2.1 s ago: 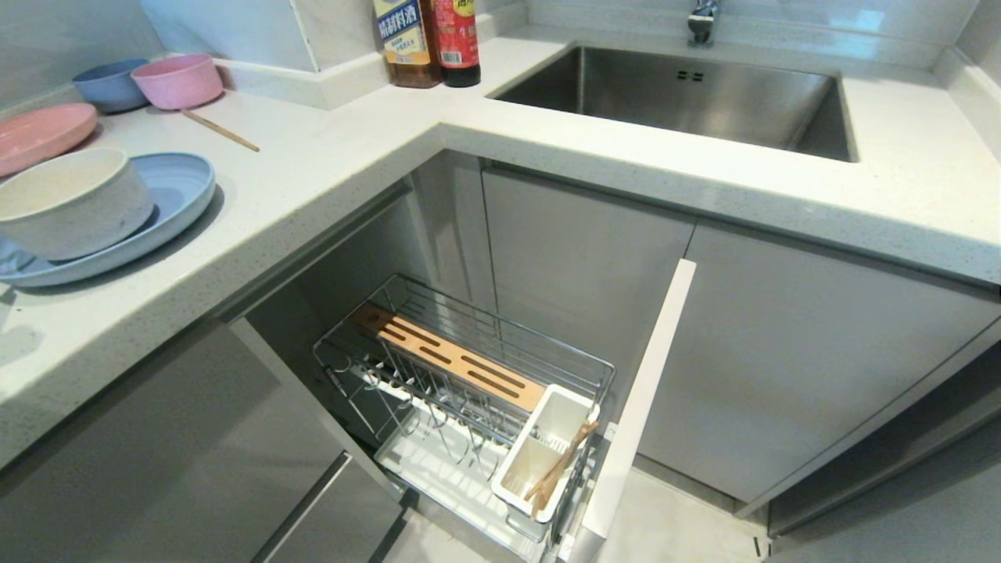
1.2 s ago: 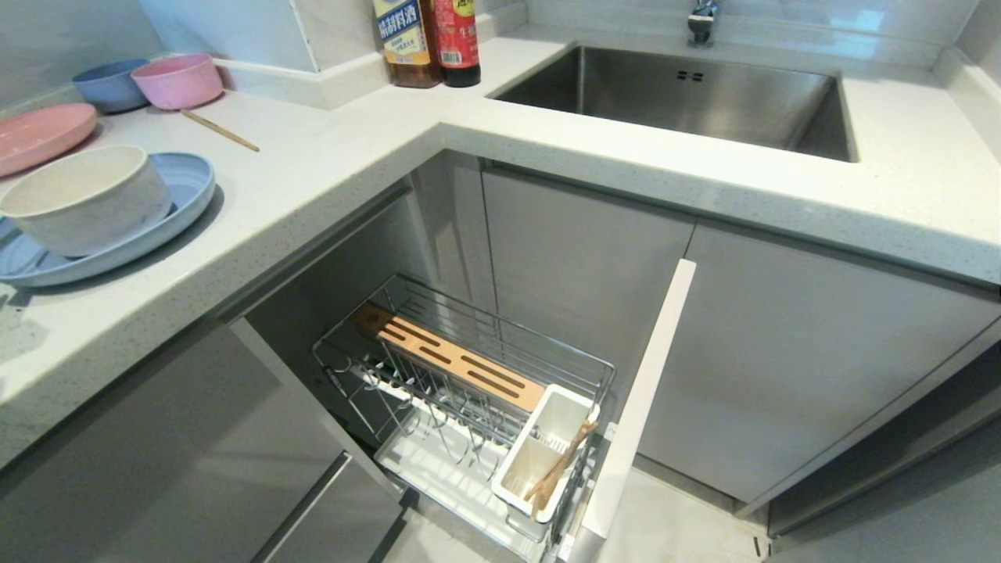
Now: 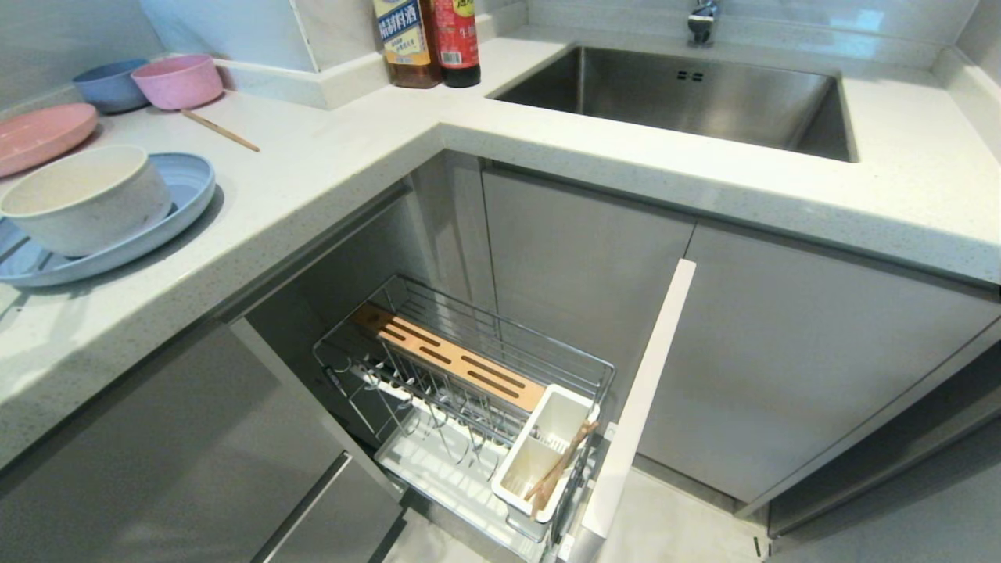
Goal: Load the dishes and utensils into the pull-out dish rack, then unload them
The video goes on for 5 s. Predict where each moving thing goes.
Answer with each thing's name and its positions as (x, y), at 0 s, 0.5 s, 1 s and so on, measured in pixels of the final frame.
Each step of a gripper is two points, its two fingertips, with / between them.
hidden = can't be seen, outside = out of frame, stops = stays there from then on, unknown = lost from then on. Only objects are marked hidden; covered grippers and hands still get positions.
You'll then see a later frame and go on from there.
robot's left gripper: outside outside outside (265, 121)/(266, 119) (385, 299)/(387, 299) (436, 383)/(438, 383) (477, 429)/(529, 417) (496, 482)/(576, 460) (496, 499)/(583, 474) (492, 507)/(579, 481) (500, 504)/(589, 473)

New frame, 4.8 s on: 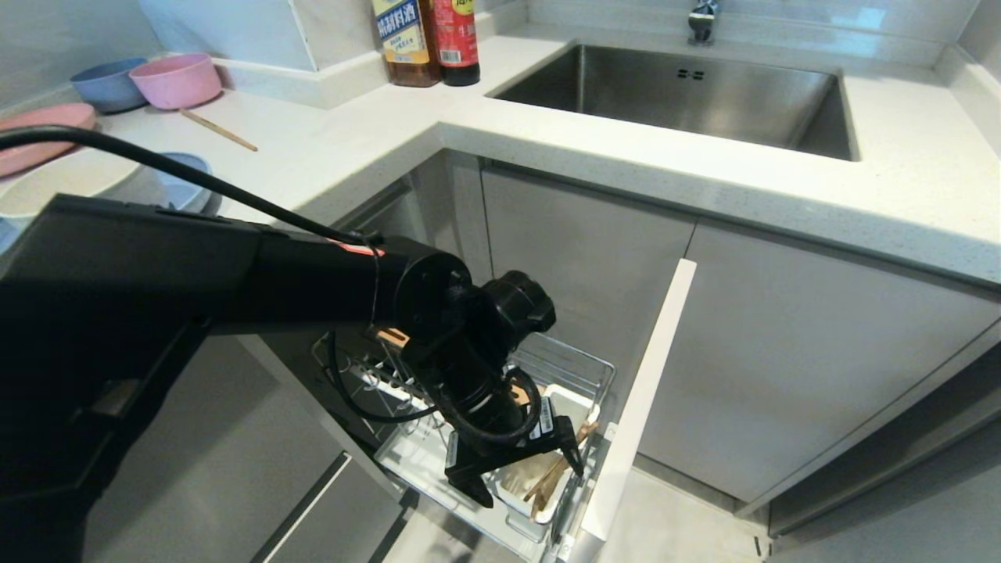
robot's left gripper: (493, 507)/(581, 481) (502, 503)/(591, 470) (503, 512)/(591, 480) (496, 522)/(583, 490) (493, 502)/(580, 465) (496, 475)/(578, 433) (508, 488)/(589, 444) (509, 509)/(590, 468) (494, 530)/(579, 490) (481, 533)/(565, 493) (460, 536)/(545, 501)

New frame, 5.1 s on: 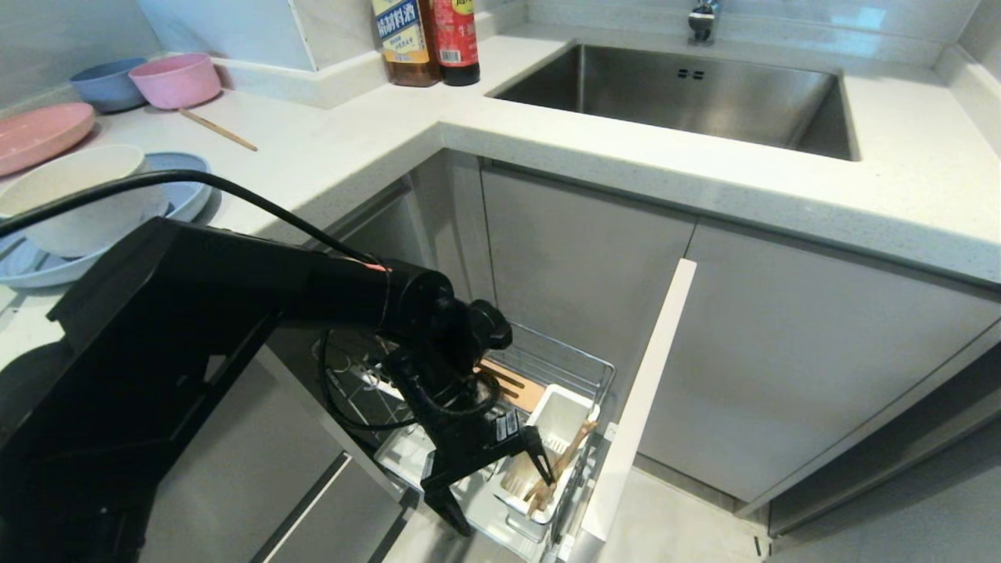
wooden chopstick: (558, 464) (554, 472) (539, 480) (523, 488) (518, 491) (518, 491) (517, 489) (515, 484) (512, 475) (502, 470) (483, 464)
wooden chopstick: (561, 468) (556, 475) (539, 482) (522, 490) stops
robot's left gripper: (469, 537)/(554, 498) (475, 557)/(566, 519) outside/(517, 545) outside/(536, 541) (442, 556)/(534, 536) (451, 547)/(541, 526) (477, 536)/(519, 526) (502, 534)/(517, 529) (495, 526)/(511, 519) (481, 527)/(497, 521) (454, 534)/(473, 526)

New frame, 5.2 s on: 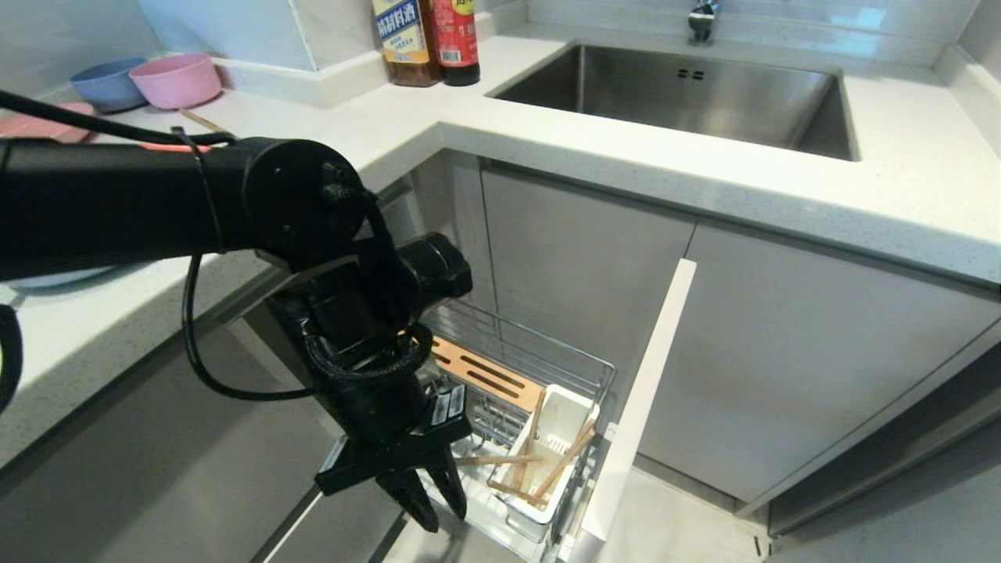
wooden chopstick: (474, 461) (437, 454) (361, 397) (212, 232) (113, 108) hidden hidden hidden hidden hidden hidden
robot's left gripper: (439, 532)/(459, 524) (392, 534)/(414, 526) (332, 525)/(356, 515) (226, 335)/(243, 320) (43, 184)/(61, 166) outside outside outside outside outside outside

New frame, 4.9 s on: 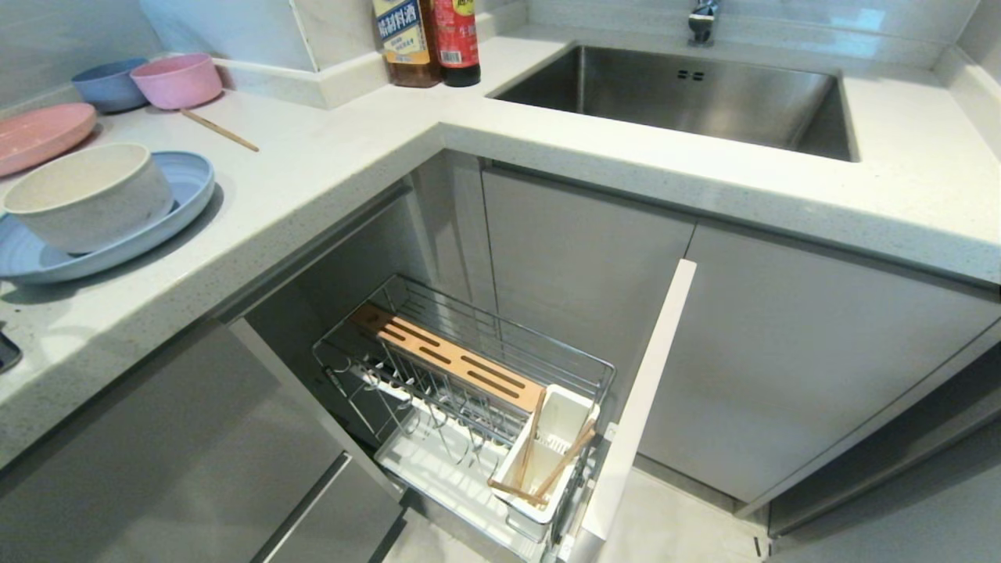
robot's left gripper: outside outside/(10, 311) outside outside outside (220, 240)/(220, 239) (309, 369)/(310, 369) (391, 442)/(394, 442) (435, 488)/(500, 479) (453, 509)/(536, 498) (453, 523)/(539, 512)

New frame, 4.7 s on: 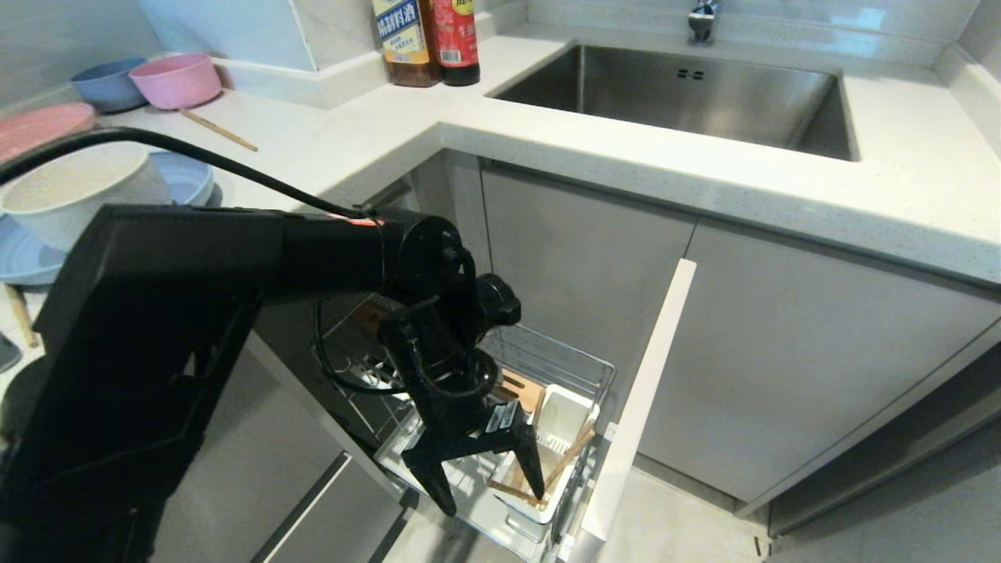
wooden chopstick: (516, 493) (516, 493) (516, 493) (515, 492) (511, 491) (508, 491) (479, 468) (399, 365) (318, 262) (258, 169) hidden
robot's left gripper: (454, 518)/(540, 507) (455, 525)/(541, 512) (459, 528)/(545, 512) (471, 525)/(536, 514) (500, 517)/(506, 516) (500, 522)/(506, 521) (478, 538)/(485, 537) (436, 560)/(446, 559) (338, 429)/(347, 426) (152, 106)/(159, 100) outside

